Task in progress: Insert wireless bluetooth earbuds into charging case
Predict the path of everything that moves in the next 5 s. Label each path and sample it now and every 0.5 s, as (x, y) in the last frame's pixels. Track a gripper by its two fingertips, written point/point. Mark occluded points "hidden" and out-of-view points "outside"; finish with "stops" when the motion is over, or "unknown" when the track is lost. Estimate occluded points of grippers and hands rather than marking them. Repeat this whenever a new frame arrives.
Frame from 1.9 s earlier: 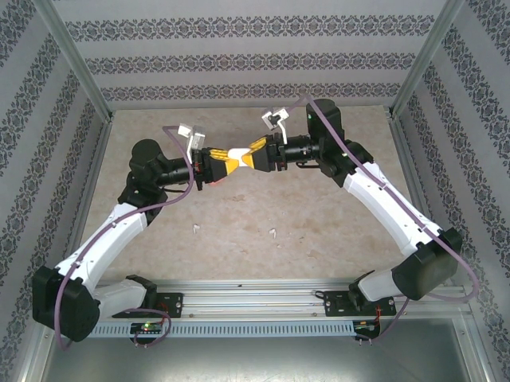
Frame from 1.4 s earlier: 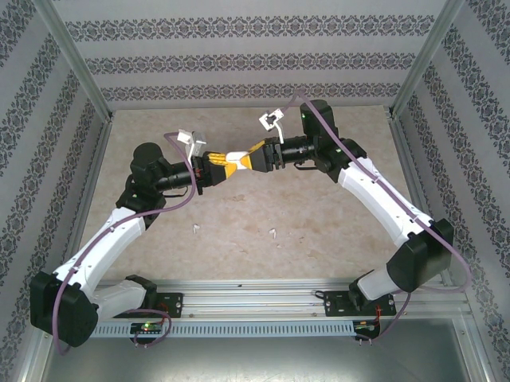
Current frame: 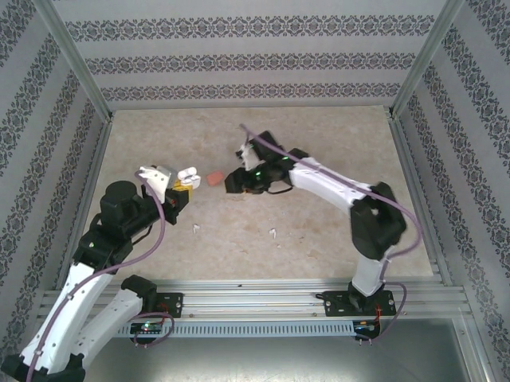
white charging case: (188, 178) (172, 187) (168, 192) (167, 196) (168, 197) (170, 201) (174, 202) (177, 201) stops
white earbud: (196, 228) (196, 228) (196, 228) (196, 228) (197, 228) (209, 227) (221, 225) (226, 224) stops
robot's left gripper: (185, 184)/(188, 186) (167, 195)/(170, 196) (164, 198)/(168, 200) (164, 203)/(167, 204) (164, 204)/(168, 206) (164, 207)/(167, 209) (172, 208)/(175, 210) stops
robot's right gripper: (225, 189)/(235, 190) (195, 215)/(208, 216) (190, 225)/(204, 225) (191, 227)/(204, 227) (187, 228)/(197, 228) (198, 229)/(205, 229) (221, 223)/(229, 223) (219, 223)/(230, 222) (221, 218)/(230, 217) (217, 221)/(228, 220) (220, 221)/(233, 221)

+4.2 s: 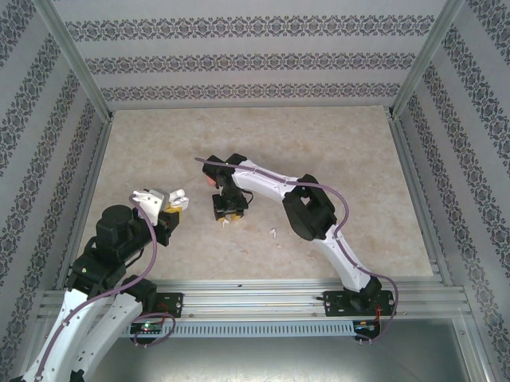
white charging case: (178, 201) (178, 201) (178, 202) (179, 202) (180, 203) (185, 199) (198, 191) (208, 183) (207, 180) (201, 190) (200, 194)
white earbud: (226, 222) (225, 222) (224, 223) (224, 223) (224, 222) (227, 216) (234, 199) (241, 198) (248, 243) (248, 243) hidden
robot's left gripper: (175, 206)/(178, 208) (175, 207)/(178, 208) (176, 207)/(179, 209) (176, 208)/(179, 210) (176, 208)/(179, 210) (181, 209)/(184, 211) (195, 202)/(198, 204) (206, 187)/(208, 189) (203, 185)/(206, 187) (197, 196)/(200, 197) (197, 199)/(199, 201)
robot's right gripper: (221, 219)/(230, 218) (217, 220)/(230, 219) (218, 221)/(231, 221) (215, 221)/(225, 222) (215, 219)/(222, 219) (222, 212)/(230, 211) (230, 180)/(238, 180) (230, 160)/(239, 159) (241, 165)/(252, 166) (242, 251)/(253, 250) (249, 253)/(257, 252)

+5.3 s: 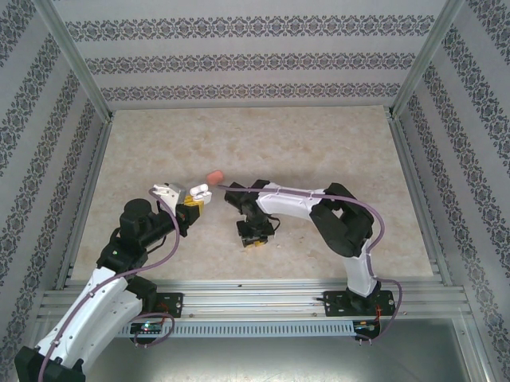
white charging case: (201, 195) (201, 195) (200, 195) (201, 195) (202, 195) (202, 194) (202, 194) (206, 190) (213, 183) (214, 179) (214, 177)
white earbud: hidden hidden hidden (247, 214) (248, 214) (249, 215) (251, 216) (250, 199) hidden hidden hidden
robot's left gripper: (198, 200)/(200, 201) (198, 200)/(201, 201) (197, 199)/(200, 201) (198, 199)/(201, 201) (199, 199)/(202, 200) (200, 199)/(202, 200) (200, 199)/(202, 200) (203, 196)/(205, 197) (210, 188)/(213, 190) (212, 181)/(215, 183) (212, 180)/(214, 182)
robot's right gripper: (249, 245)/(254, 244) (246, 222)/(249, 221) (248, 215)/(254, 211) (250, 204)/(261, 202) (244, 210)/(255, 212) (243, 212)/(252, 213) (246, 213)/(252, 213) (247, 201)/(252, 201) (234, 169)/(240, 169) (213, 162)/(217, 162) (207, 168)/(212, 167)

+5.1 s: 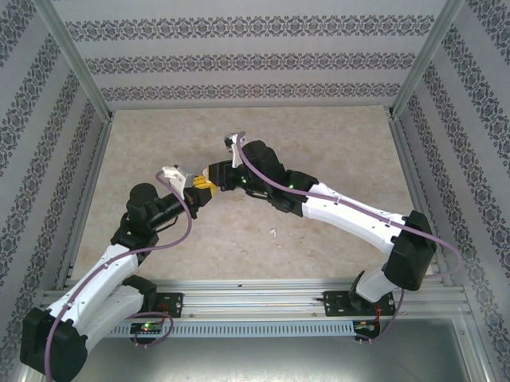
white charging case: (214, 177) (213, 176) (214, 177) (214, 176) (212, 176) (211, 175) (210, 178) (210, 185) stops
white earbud: hidden hidden hidden hidden hidden hidden (214, 178) (215, 185) stops
robot's left gripper: (212, 179)/(214, 181) (211, 178)/(213, 180) (211, 179)/(213, 181) (211, 179)/(213, 181) (211, 179)/(213, 181) (210, 178)/(212, 180) (206, 184)/(208, 186) (207, 190)/(209, 192) stops
robot's right gripper: (207, 168)/(211, 167) (205, 170)/(209, 170) (206, 173)/(211, 172) (205, 174)/(212, 173) (204, 175)/(214, 174) (205, 174)/(217, 172) (244, 178)/(257, 177) (266, 229)/(279, 230) stops

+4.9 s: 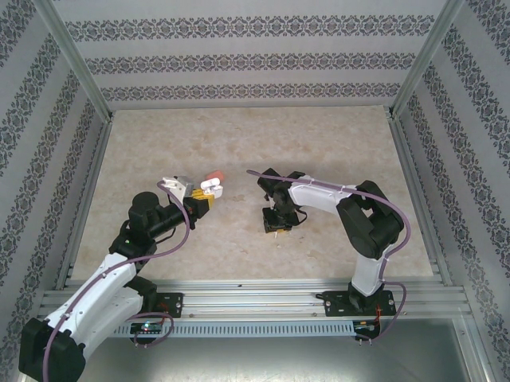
white charging case: (212, 189) (214, 189) (221, 184) (228, 180) (229, 179) (230, 179) (232, 180) (232, 179) (230, 177) (234, 182) (234, 188)
white earbud: (217, 189) (218, 189) (226, 184) (233, 180) hidden hidden hidden hidden hidden (241, 184) hidden
white earbud: (276, 232) (273, 216) hidden hidden hidden hidden hidden hidden hidden (231, 185) hidden
robot's left gripper: (209, 193)/(211, 195) (211, 193)/(213, 195) (219, 185)/(221, 187) (224, 184)/(226, 186) (227, 182)/(228, 184) (227, 182)/(229, 184) (228, 182)/(230, 184) (228, 181)/(230, 183) (227, 180)/(229, 182) (230, 184)/(231, 186) (235, 188)/(236, 191)
robot's right gripper: (269, 231)/(275, 231) (266, 213)/(272, 212) (255, 181)/(261, 179) (240, 164)/(246, 161) (232, 168)/(238, 165) (231, 173)/(237, 170) (231, 176)/(239, 172) (230, 177)/(241, 173) (227, 174)/(241, 170) (246, 158)/(257, 157) (238, 169)/(243, 172)

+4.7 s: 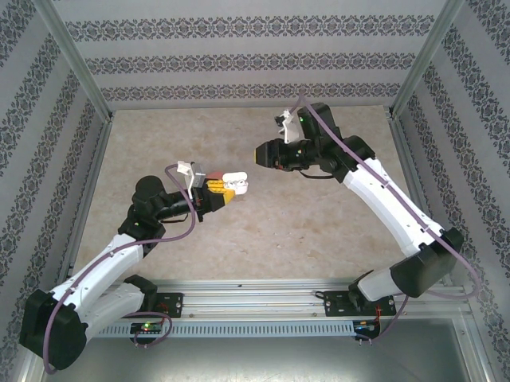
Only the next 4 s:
white charging case: (235, 184) (233, 191) (231, 198) (229, 207) (229, 221) stops
robot's left gripper: (232, 186)/(233, 189) (236, 188)/(237, 190) (231, 184)/(232, 185) (224, 214)/(226, 214) (221, 219)/(229, 217) (185, 177)/(210, 180) (148, 175)/(175, 175) (152, 185)/(178, 184) (155, 178)/(181, 180)
robot's right gripper: (252, 157)/(260, 159) (233, 172)/(236, 174) (238, 177)/(242, 178) (293, 165)/(308, 168) (352, 176)/(377, 189) (354, 180)/(382, 189) (350, 175)/(377, 184) (336, 171)/(363, 175) (336, 170)/(363, 174)

